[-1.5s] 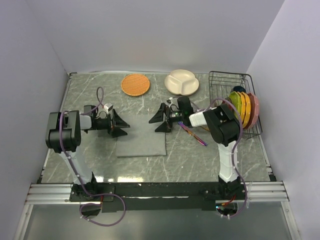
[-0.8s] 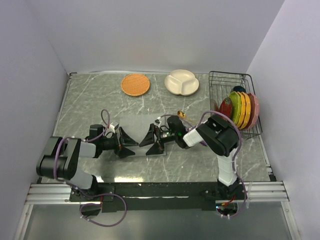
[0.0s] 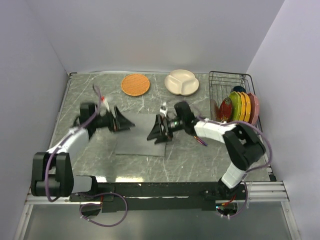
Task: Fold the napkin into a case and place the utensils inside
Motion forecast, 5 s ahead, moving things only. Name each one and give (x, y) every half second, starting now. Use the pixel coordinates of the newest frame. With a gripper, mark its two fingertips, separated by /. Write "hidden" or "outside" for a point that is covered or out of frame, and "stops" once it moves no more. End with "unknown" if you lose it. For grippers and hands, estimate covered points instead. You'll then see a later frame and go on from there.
gray cloth napkin: (141, 134) (142, 135) (144, 136) (146, 137) (146, 137) (146, 137) (146, 137) (146, 137) (146, 137) stops
robot's left gripper: (129, 128)/(134, 125) (126, 130)/(128, 132) (130, 149)/(130, 149) (132, 158)/(132, 159) (126, 112)/(130, 116) (126, 113)/(130, 115) (126, 113)/(130, 115) (125, 112)/(129, 115) (123, 111)/(128, 114) (113, 110)/(119, 110) (110, 114)/(117, 114)
robot's right gripper: (147, 139)/(154, 142) (152, 140)/(157, 140) (156, 149)/(160, 149) (161, 146)/(166, 145) (166, 105)/(173, 106) (165, 112)/(172, 114) (165, 115)/(170, 116) (164, 116)/(167, 116) (165, 117)/(165, 117) (159, 119)/(159, 119) (158, 130)/(158, 130)

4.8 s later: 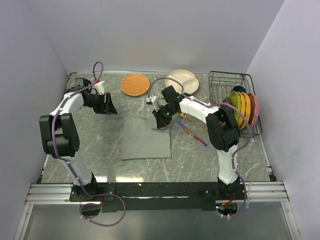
robot's left gripper: (111, 113)/(117, 113) (110, 115)/(116, 115) (118, 118)/(121, 118) (125, 120)/(128, 120) (134, 126)/(137, 127) (127, 131)/(129, 131) (114, 117)/(118, 122) (127, 130)/(127, 135) (127, 131)/(127, 135) (128, 134)/(128, 134) (129, 136)/(129, 136)
robot's right gripper: (158, 128)/(158, 128) (164, 135)/(164, 135) (165, 139)/(165, 139) (167, 141)/(167, 141) (169, 143)/(169, 143) (165, 134)/(165, 134) stops

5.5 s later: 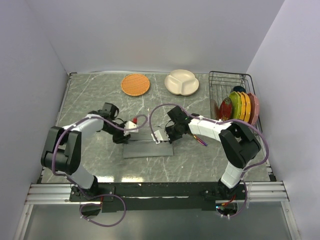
robot's left gripper: (128, 137)/(128, 143) (136, 114)/(136, 115) (146, 131)/(146, 131) (146, 135)/(146, 135) (146, 136)/(146, 136) (146, 136)/(146, 136) (146, 136)/(146, 136) (146, 136)/(146, 136) (137, 127)/(141, 127) (143, 134)/(144, 141) (140, 139)/(141, 147)
robot's right gripper: (169, 137)/(169, 137) (170, 136)/(170, 136) (170, 136)/(170, 136) (168, 123)/(167, 111) (163, 116)/(167, 113) (166, 127)/(169, 126) (169, 134)/(170, 134) (167, 134)/(167, 134) (168, 136)/(168, 136) stops

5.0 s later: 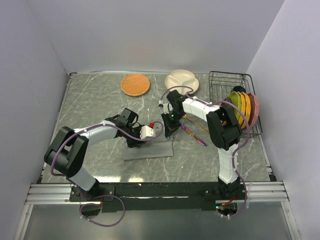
robot's left gripper: (140, 139)/(140, 146) (139, 140)/(139, 143) (139, 137)/(138, 143) (138, 137)/(138, 141) (137, 138)/(137, 138) (135, 139)/(135, 139) (136, 141)/(136, 141) (137, 140)/(137, 140) (137, 140)/(137, 140) (140, 122)/(142, 126) (155, 127)/(155, 127)

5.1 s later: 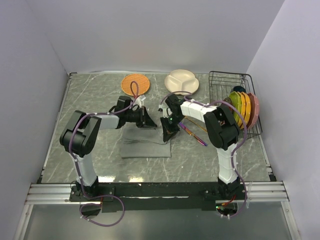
robot's left gripper: (157, 126)/(157, 126) (160, 133)/(160, 133) (161, 133)/(161, 132) (161, 132)/(163, 131) (152, 127)/(153, 126) (142, 134)/(143, 132) (144, 124)/(145, 124) (153, 130)/(154, 129) (160, 126)/(160, 125) (161, 130)/(161, 130) (161, 130)/(161, 130)
robot's right gripper: (164, 141)/(164, 141) (164, 141)/(167, 141) (162, 128)/(165, 128) (164, 136)/(165, 136) (167, 140)/(168, 140) (168, 140)/(168, 140) (168, 139)/(168, 139) (168, 139)/(168, 139) (168, 139)/(168, 139) (166, 136)/(169, 136) (161, 127)/(162, 127)

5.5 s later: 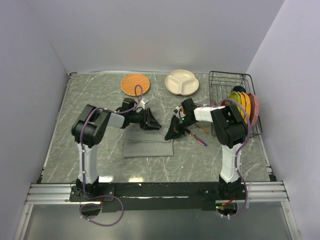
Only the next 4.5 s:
robot's left gripper: (159, 128)/(161, 126) (143, 139)/(145, 138) (135, 120)/(138, 121) (156, 149)/(157, 158) (160, 152)/(160, 153) (157, 153)/(157, 154) (159, 153)/(159, 155) (158, 152)/(158, 152) (156, 143)/(156, 143) (152, 145)/(153, 155)

